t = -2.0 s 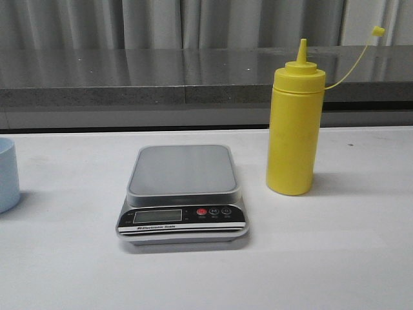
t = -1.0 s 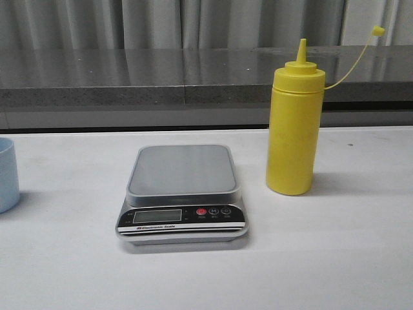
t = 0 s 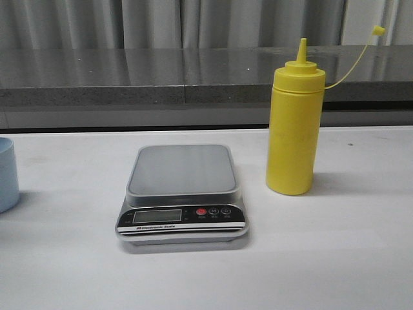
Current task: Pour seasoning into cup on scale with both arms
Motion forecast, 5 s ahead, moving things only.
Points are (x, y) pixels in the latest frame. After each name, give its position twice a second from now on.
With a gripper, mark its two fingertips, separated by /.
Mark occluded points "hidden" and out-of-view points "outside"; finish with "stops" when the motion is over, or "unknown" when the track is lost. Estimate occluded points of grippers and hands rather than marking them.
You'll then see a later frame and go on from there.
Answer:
light blue cup: (0, 175) (0, 175) (0, 175) (0, 173) (18, 113) (96, 122) (174, 130) (175, 138) stops
robot's left gripper: outside outside outside outside outside (120, 81)/(122, 80) (172, 129)/(174, 129) (174, 137)/(176, 137) (175, 138)/(177, 138) (161, 144)/(193, 145) (124, 50)/(159, 44)

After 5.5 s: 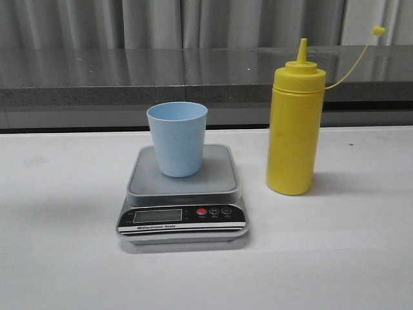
robot's right gripper: outside outside outside outside outside outside outside outside (410, 124)/outside (370, 117)/outside (326, 164)/(370, 149)

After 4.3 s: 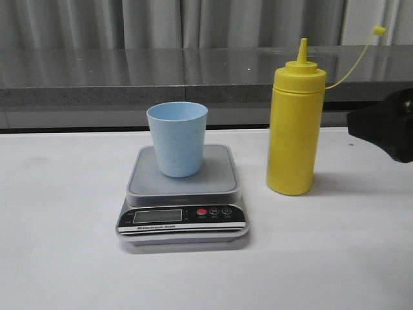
yellow squeeze bottle: (295, 125) (295, 125) (295, 125) (295, 125) (295, 125) (293, 125) (296, 86) (296, 89) (288, 86) (279, 78) (269, 76)
robot's right gripper: (379, 114)/outside (346, 137)/(394, 124) (307, 150)/(349, 135) (285, 120)/(325, 108) (278, 146)/(316, 133) (282, 145)/(312, 134) (284, 97)/(315, 78) (299, 117)/(318, 85) (286, 105)/(292, 70) (291, 96)/(286, 60) (280, 86)/(262, 51)

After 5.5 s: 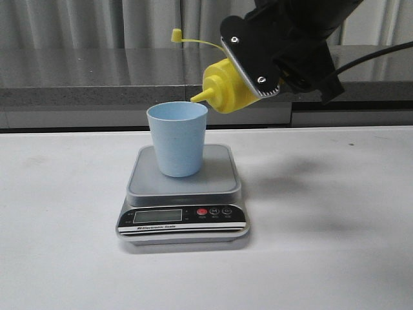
yellow squeeze bottle: (261, 76) (255, 74) (257, 67) (271, 37) (290, 3) (301, 8) (306, 32) (311, 56) (294, 92) (284, 121) (284, 126)
robot's right gripper: (282, 81)/(258, 48) (278, 78)/(256, 47) (276, 79)/(258, 45) (267, 51)/(266, 11) outside outside (273, 29)/(305, 20) (295, 68)/(330, 62) (278, 109)/(310, 100) (272, 141)/(301, 132) (271, 146)/(301, 135)

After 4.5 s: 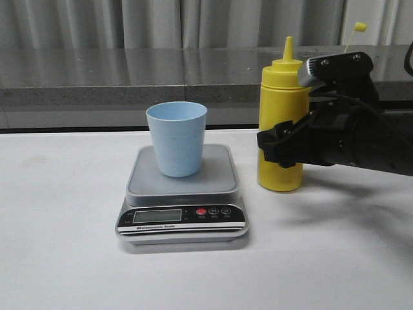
robot's right gripper: (271, 141)/(301, 132) (271, 147)/(302, 136) (269, 153)/(307, 139) (305, 133)/(349, 123) (372, 81)/outside outside stops

